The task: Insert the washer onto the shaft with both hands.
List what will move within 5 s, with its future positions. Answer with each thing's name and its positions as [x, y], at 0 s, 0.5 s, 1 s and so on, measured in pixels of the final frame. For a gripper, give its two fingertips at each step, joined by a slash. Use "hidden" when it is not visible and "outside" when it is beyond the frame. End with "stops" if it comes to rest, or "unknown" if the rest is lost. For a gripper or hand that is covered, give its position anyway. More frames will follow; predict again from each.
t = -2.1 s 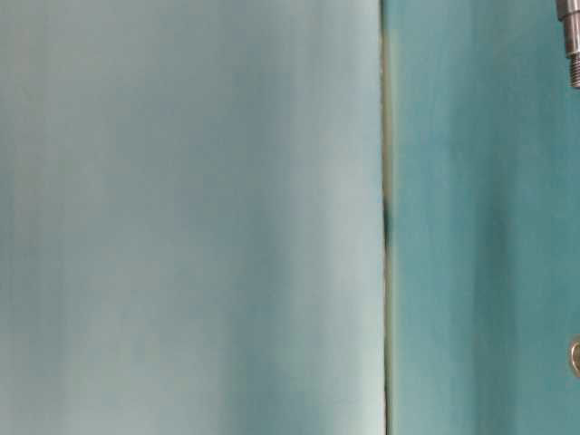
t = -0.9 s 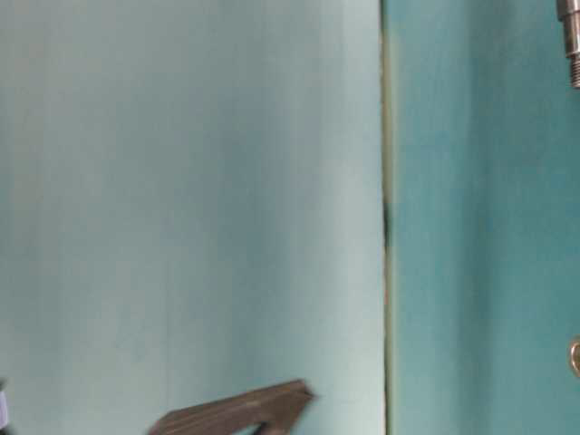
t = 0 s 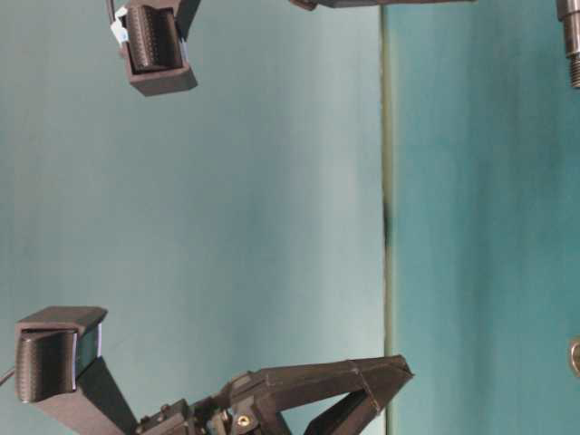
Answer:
left gripper: [401, 358]/[413, 374] [415, 363]/[445, 386] [466, 366]/[518, 397] [538, 352]/[578, 378] [559, 355]/[578, 380] [561, 349]/[578, 374] [561, 349]/[578, 374] [563, 349]/[578, 374] [572, 351]/[578, 370] [578, 353]/[578, 364] [578, 353]/[578, 364]
right gripper: [475, 0]/[497, 0] [470, 14]/[517, 0] [487, 18]/[537, 0] [529, 16]/[578, 0] [549, 20]/[578, 0] [557, 22]/[578, 0] [558, 22]/[578, 0] [558, 22]/[578, 0] [560, 20]/[578, 0] [568, 16]/[578, 2] [574, 19]/[578, 7]

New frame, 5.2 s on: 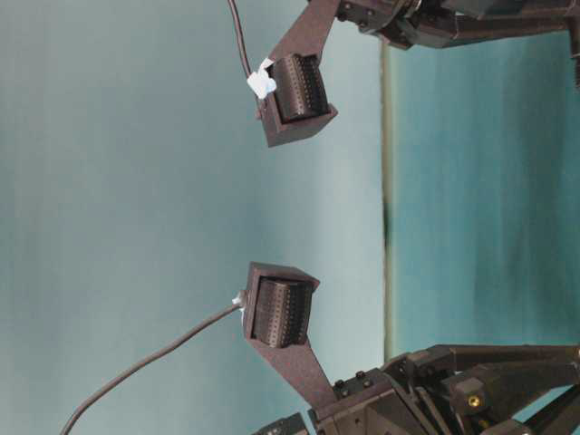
threaded steel shaft: [576, 25] [576, 26] [575, 28] [560, 54] [535, 76] [508, 87] [489, 94] [510, 100] [522, 110] [522, 117] [512, 128]
silver ring washer: [578, 357] [578, 357] [578, 354] [561, 349] [476, 334] [432, 308] [413, 275] [435, 235] [446, 214] [453, 200] [462, 184]
left gripper: [578, 353]/[578, 364] [578, 353]/[578, 364] [578, 351]/[578, 362] [562, 349]/[573, 361] [477, 335]/[489, 344] [433, 309]/[444, 317] [414, 278]/[425, 284] [436, 237]/[447, 242] [447, 216]/[458, 219] [454, 202]/[466, 205] [463, 186]/[475, 189]
right gripper: [575, 20]/[578, 9] [575, 21]/[578, 10] [575, 22]/[578, 12] [566, 43]/[578, 38] [549, 63]/[563, 59] [526, 74]/[540, 71] [511, 80]/[524, 78] [531, 86]/[545, 85] [541, 97]/[557, 97] [540, 107]/[557, 106] [530, 117]/[547, 117]

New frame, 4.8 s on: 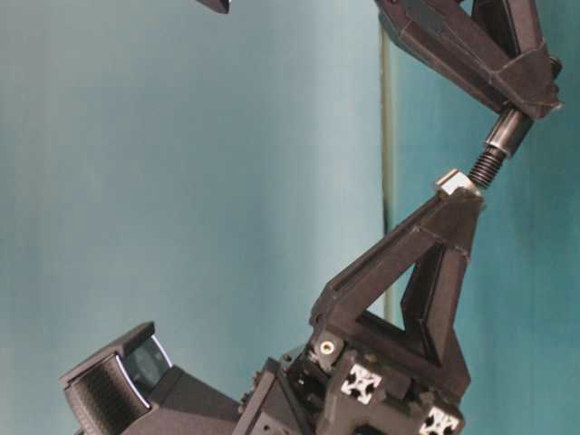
threaded steel shaft: [517, 122] [503, 137] [503, 144] [503, 144] [502, 148] [498, 159] [499, 161] [499, 163] [504, 159] [507, 159] [508, 159]
silver ring washer: [459, 189] [466, 175] [470, 163] [474, 166] [478, 167] [483, 167] [488, 163] [489, 166] [497, 168] [501, 168] [503, 167]
left gripper: [460, 191]/[472, 195] [467, 177]/[479, 178] [471, 165]/[485, 164] [475, 167]/[489, 166] [480, 168]/[495, 166] [486, 167]/[503, 163] [492, 163]/[509, 157] [478, 163]/[511, 152] [452, 208]/[490, 208] [404, 313]/[440, 341] [397, 352]/[435, 389]
right gripper: [534, 112]/[551, 111] [524, 125]/[541, 128] [525, 132]/[543, 136] [524, 133]/[542, 137] [521, 137]/[538, 141] [515, 147]/[531, 152] [515, 149]/[532, 154] [514, 148]/[531, 152] [517, 148]/[534, 154] [521, 147]/[538, 153] [522, 147]/[539, 152]

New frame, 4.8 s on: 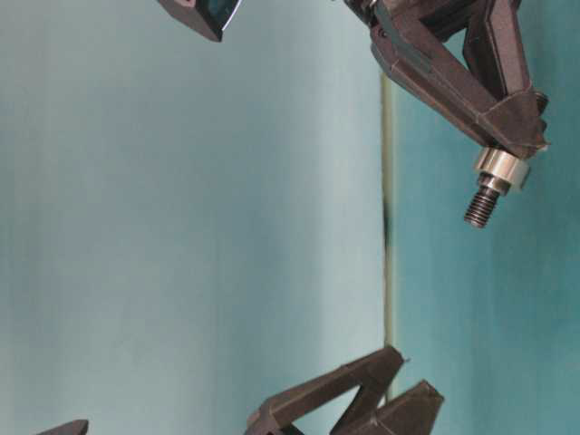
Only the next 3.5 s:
silver ring washer: [502, 168] [505, 167] [506, 167] [507, 167] [511, 167] stops

